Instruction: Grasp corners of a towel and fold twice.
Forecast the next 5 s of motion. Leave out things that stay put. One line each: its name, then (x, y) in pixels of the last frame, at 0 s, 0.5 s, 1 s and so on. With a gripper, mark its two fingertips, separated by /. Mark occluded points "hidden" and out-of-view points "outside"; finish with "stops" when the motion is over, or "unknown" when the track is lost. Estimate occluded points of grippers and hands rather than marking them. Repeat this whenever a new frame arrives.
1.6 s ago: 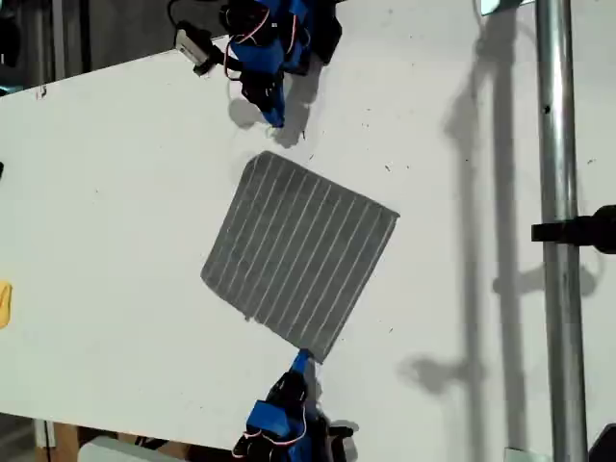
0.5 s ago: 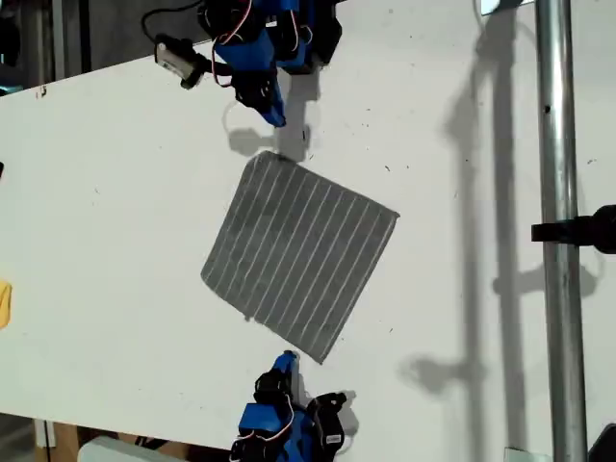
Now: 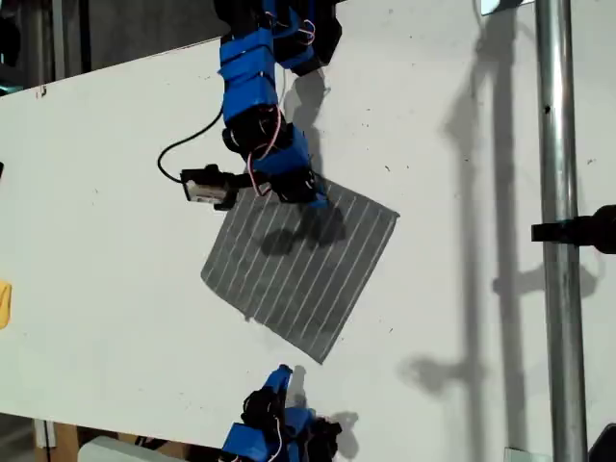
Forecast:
gray striped towel: (296, 252) (296, 252) (296, 252) (296, 252) (295, 253) (294, 253) (294, 253) (294, 253) (293, 253) (289, 251) (282, 243)
robot's left gripper: (288, 367)/(288, 367) (268, 375)/(268, 375) (274, 374)/(274, 374) (275, 373)/(275, 373) (279, 374)/(279, 374) (289, 367)/(298, 343) (301, 354)/(312, 333) (315, 352)/(323, 331) (323, 351)/(328, 333) (326, 340)/(326, 340) (364, 338)/(364, 338)
robot's right gripper: (315, 203)/(315, 202) (354, 216)/(354, 216) (372, 215)/(353, 186) (371, 206)/(352, 180) (371, 213)/(371, 212) (372, 214)/(371, 214) (372, 215)/(372, 214) (372, 216)/(372, 215) (372, 215)/(372, 215) (370, 211)/(370, 210) (407, 188)/(407, 187)

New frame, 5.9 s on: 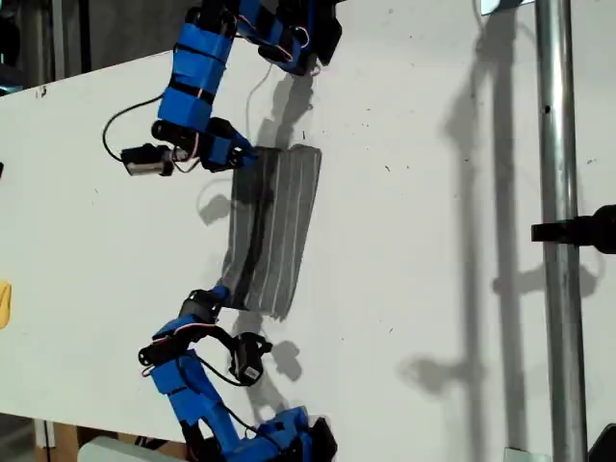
robot's left gripper: (224, 287)/(224, 286) (247, 288)/(247, 288) (259, 287)/(259, 287) (262, 303)/(266, 294) (256, 345)/(261, 328) (303, 354)/(303, 351) (306, 353)/(306, 353) stops
robot's right gripper: (253, 152)/(252, 151) (277, 154)/(277, 153) (287, 148)/(287, 147) (294, 150)/(289, 131) (287, 114)/(285, 84) (317, 91)/(322, 64) (302, 111)/(313, 72) (298, 143)/(309, 105) (287, 169)/(297, 135) (286, 171)/(295, 135) (288, 142)/(304, 102)

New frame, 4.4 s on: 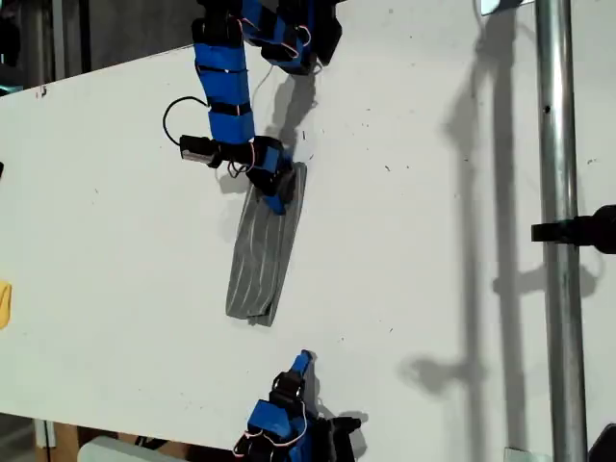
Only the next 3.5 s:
gray striped towel: (267, 241) (268, 241) (268, 243) (267, 248) (294, 174) (294, 181) (280, 209) (278, 213)
robot's right gripper: (282, 173)/(291, 140) (287, 142)/(303, 102) (288, 158)/(302, 121) (284, 184)/(287, 172) (288, 117)/(288, 116) (286, 173)/(286, 172) (245, 217)/(248, 181) (203, 190)/(208, 173)

